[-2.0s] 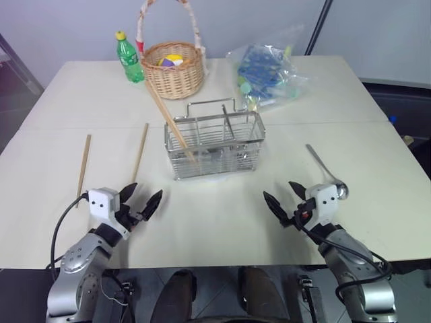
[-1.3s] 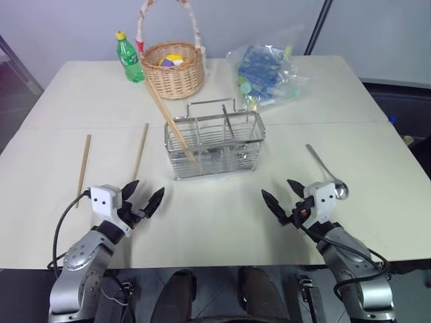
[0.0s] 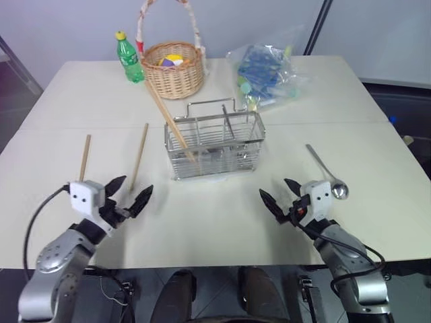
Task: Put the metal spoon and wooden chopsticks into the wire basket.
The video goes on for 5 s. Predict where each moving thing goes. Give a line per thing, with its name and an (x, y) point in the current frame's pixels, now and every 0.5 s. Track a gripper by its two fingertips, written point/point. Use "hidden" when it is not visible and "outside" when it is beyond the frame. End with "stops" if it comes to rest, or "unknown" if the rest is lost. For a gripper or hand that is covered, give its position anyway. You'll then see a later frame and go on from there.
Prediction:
metal spoon: (329, 173) (329, 173) (329, 173) (329, 173) (329, 173) (329, 173) (322, 174) (319, 176) (327, 129) (300, 71) (252, 64)
left gripper: (126, 176)/(153, 185) (122, 163)/(143, 187) (138, 150)/(154, 179) (153, 155)/(164, 189) (159, 157)/(168, 192) (160, 157)/(169, 191) (150, 144)/(163, 175) (151, 143)/(163, 175) (150, 146)/(161, 179) (135, 143)/(147, 175) (135, 144)/(146, 174)
right gripper: (259, 188)/(284, 178) (263, 185)/(288, 174) (272, 180)/(296, 167) (284, 174)/(310, 163) (306, 175)/(330, 166) (310, 170)/(332, 162) (315, 172)/(319, 170) (311, 174)/(315, 172) (323, 129)/(327, 127) (295, 73)/(301, 71) (247, 67)/(253, 66)

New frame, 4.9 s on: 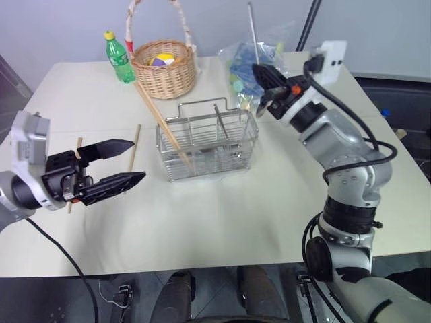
metal spoon: (258, 62) (228, 71) (237, 106) (243, 128) (244, 129) (246, 130) stops
left gripper: (135, 143)/(145, 174) (136, 146)/(150, 174) (135, 142)/(150, 170) (131, 139)/(148, 163) (114, 134)/(138, 148) (108, 151)/(135, 157) (110, 169)/(136, 170) (106, 161)/(134, 162) (105, 143)/(135, 142) (115, 136)/(145, 135) (122, 148)/(150, 148)
right gripper: (253, 65)/(259, 64) (224, 74)/(230, 73) (216, 82)/(236, 79) (218, 92)/(245, 86) (250, 124)/(275, 112) (260, 150)/(282, 132) (259, 178)/(276, 149) (263, 189)/(277, 153) (261, 186)/(275, 151) (258, 182)/(274, 149) (258, 181)/(274, 149)

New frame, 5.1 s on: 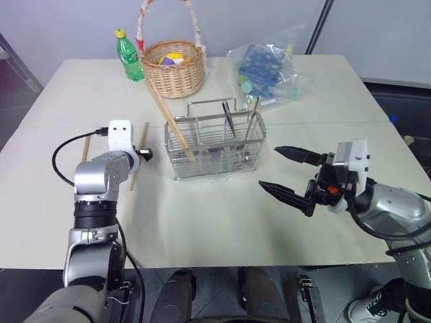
wooden chopstick: (139, 157) (139, 157) (140, 156) (133, 154) (69, 51) (167, 51) (185, 67) (197, 102) (187, 119) (179, 122) (177, 122)
left gripper: (123, 151)/(151, 151) (125, 153)/(152, 154) (135, 158)/(143, 159) (131, 155)/(135, 155) (66, 46)/(71, 48) (164, 28)/(168, 31) (182, 73)/(186, 76) (188, 93)/(197, 98) (148, 98)/(171, 106) (64, 123)/(93, 123) (53, 152)/(82, 151)
right gripper: (259, 181)/(274, 149) (259, 181)/(274, 148) (263, 184)/(276, 150) (266, 186)/(279, 151) (268, 187)/(282, 152) (265, 184)/(280, 150) (265, 182)/(281, 149) (264, 181)/(280, 147) (263, 186)/(278, 151) (262, 199)/(271, 159) (259, 202)/(267, 161)

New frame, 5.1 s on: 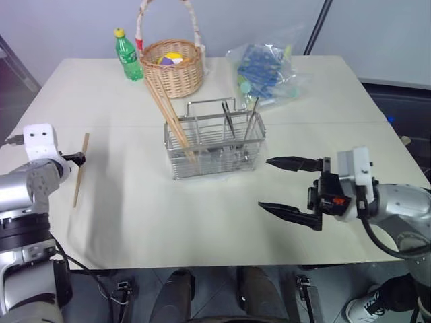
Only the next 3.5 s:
wooden chopstick: (83, 170) (83, 170) (82, 170) (62, 125) (99, 77) (168, 57) (187, 71) (183, 104)
left gripper: (54, 157)/(83, 157) (61, 172)/(88, 172) (71, 173)/(84, 173) (61, 127)/(65, 128) (97, 70)/(102, 72) (166, 46)/(170, 48) (185, 90)/(189, 92) (176, 97)/(193, 103)
right gripper: (258, 203)/(266, 161) (257, 196)/(267, 155) (257, 192)/(268, 153) (259, 190)/(270, 151) (260, 189)/(272, 151) (259, 188)/(273, 151) (257, 188)/(270, 151) (256, 186)/(270, 149)

